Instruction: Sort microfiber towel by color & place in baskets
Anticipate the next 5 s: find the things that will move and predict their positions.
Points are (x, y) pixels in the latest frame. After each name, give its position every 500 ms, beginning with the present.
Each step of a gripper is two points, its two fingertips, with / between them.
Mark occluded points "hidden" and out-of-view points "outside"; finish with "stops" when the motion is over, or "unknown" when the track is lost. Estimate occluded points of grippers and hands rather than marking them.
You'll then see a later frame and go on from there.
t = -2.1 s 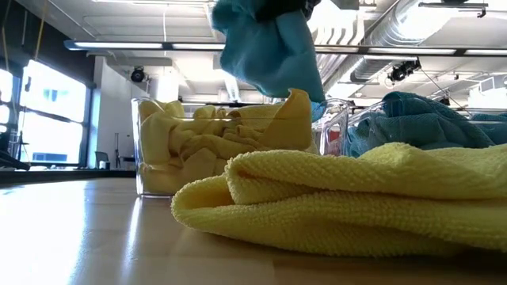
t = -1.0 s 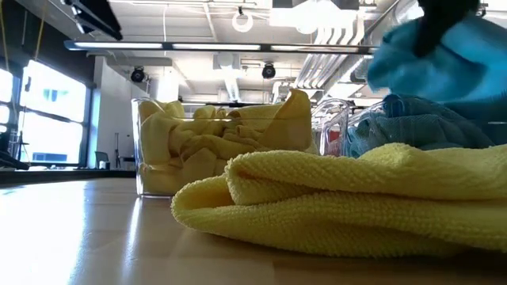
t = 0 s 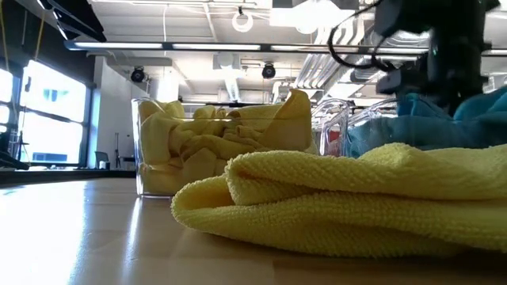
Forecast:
blue microfiber towel: (463, 119) (463, 101) (451, 80) (435, 73) (469, 94) (472, 119) (471, 103) (467, 99) (467, 104) (469, 117) (470, 129)
robot's right gripper: (445, 158)/(445, 158) (441, 162)/(458, 164) (415, 74)/(431, 77) (398, 57)/(406, 58) (460, 97)/(466, 97) (462, 166)/(488, 168) (441, 86)/(470, 89) (435, 53)/(464, 57) (472, 60)/(493, 61) (485, 116)/(486, 116) (500, 178)/(501, 178)

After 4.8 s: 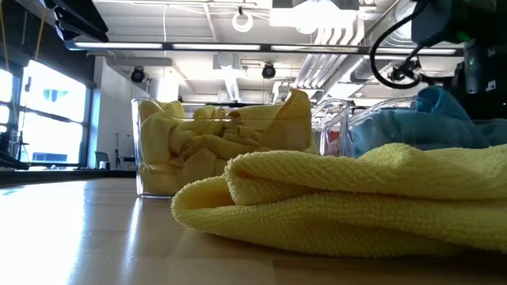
blue microfiber towel: (471, 135) (469, 120) (468, 125) (467, 128) (467, 126) stops
robot's left gripper: (108, 42)/(107, 35) (111, 40)/(110, 32) (111, 40)/(110, 32) (110, 39)/(109, 31) (110, 39)/(109, 31) (110, 39)/(108, 31) (111, 39)/(108, 32) (114, 42)/(112, 36) (127, 52)/(127, 47) stops
robot's right gripper: (493, 175)/(493, 175) (475, 132)/(475, 132) (426, 95)/(426, 95) (434, 181)/(434, 181) (420, 162)/(420, 162) (423, 104)/(423, 104) (398, 79)/(398, 79) (376, 78)/(376, 78) (361, 106)/(370, 106) (360, 141)/(375, 136) (366, 175)/(383, 173)

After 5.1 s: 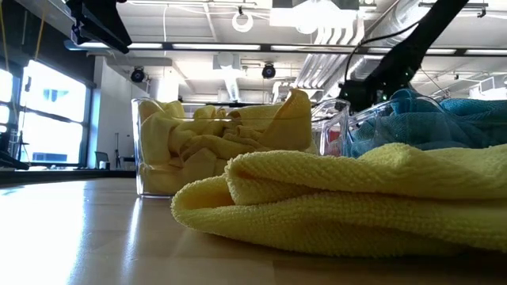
yellow microfiber towel: hidden hidden hidden hidden (284, 38) (282, 57) (279, 88) (277, 119) (275, 131) (276, 117) (276, 117)
robot's left gripper: (129, 53)/(131, 47) (129, 53)/(131, 47) (129, 53)/(131, 47) (130, 52)/(130, 47) (125, 52)/(125, 46) (124, 52)/(123, 47) (120, 52)/(119, 45) (115, 53)/(113, 46) stops
robot's right gripper: (366, 180)/(384, 179) (378, 190)/(386, 190) (355, 122)/(356, 122) (315, 34)/(315, 34) outside (265, 24)/(266, 24) (268, 109)/(268, 109) (263, 166)/(263, 166) (255, 165)/(273, 166) (251, 99)/(272, 105) (257, 75)/(277, 82)

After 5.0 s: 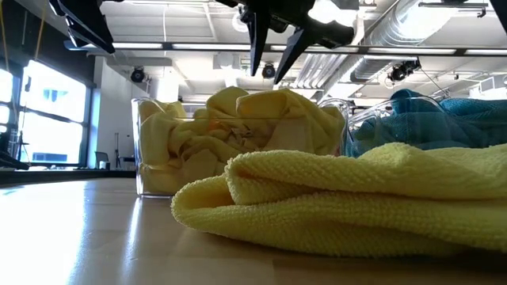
robot's left gripper: (114, 53)/(112, 46) (114, 53)/(113, 46) (119, 63)/(122, 56) (131, 55)/(136, 46) (113, 63)/(122, 53) (11, 54)/(25, 46) outside outside outside outside outside
robot's right gripper: (257, 75)/(277, 82) (275, 78)/(276, 79) (323, 63)/(323, 63) (353, 52)/(353, 52) (384, 57)/(384, 57) (396, 61)/(396, 61) (393, 58)/(393, 58) (391, 57)/(391, 57) (391, 57)/(391, 57) (388, 57)/(388, 57) (369, 41)/(369, 42)

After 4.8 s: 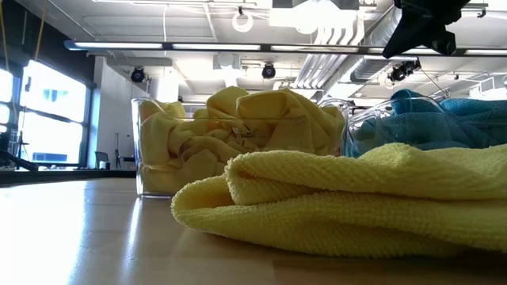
teal microfiber towel: hidden (83, 65) (189, 41) (191, 31) (212, 38) (304, 43) (412, 48) (452, 77) (447, 82) (446, 77) (461, 92)
robot's left gripper: outside outside outside outside outside outside (153, 19)/(154, 13) (149, 16)/(150, 11) (150, 14)/(152, 8) (150, 12)/(152, 7) (150, 36)/(150, 31)
robot's right gripper: (385, 57)/(385, 57) outside/(324, 1) outside outside (217, 0)/(218, 2) outside (392, 11)/(392, 11) (502, 69)/(502, 69) (431, 63)/(431, 63) (452, 67)/(452, 67) (441, 84)/(441, 84)

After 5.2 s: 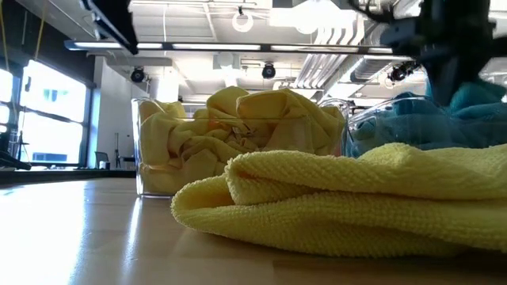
blue microfiber towel: (469, 127) (471, 144) (471, 140) stops
teal microfiber towel: (466, 103) (469, 133) (468, 119) (466, 104) (466, 100) (467, 112) (465, 126) (463, 116) stops
robot's left gripper: (137, 54)/(137, 48) (116, 48)/(116, 39) (116, 47)/(115, 37) (116, 46)/(116, 37) (116, 46)/(116, 37) (117, 46)/(117, 37) (117, 45)/(117, 35) (117, 44)/(117, 35) (126, 42)/(125, 33) (147, 54)/(148, 46) (188, 76)/(192, 70)
robot's right gripper: (444, 111)/(444, 111) (455, 186)/(456, 187) (458, 138)/(476, 139) (444, 89)/(464, 92) (446, 62)/(466, 63) (474, 103)/(475, 103) (476, 161)/(478, 161) (433, 74)/(435, 75) (392, 56)/(403, 61) (384, 55)/(398, 61) (386, 74)/(394, 77)

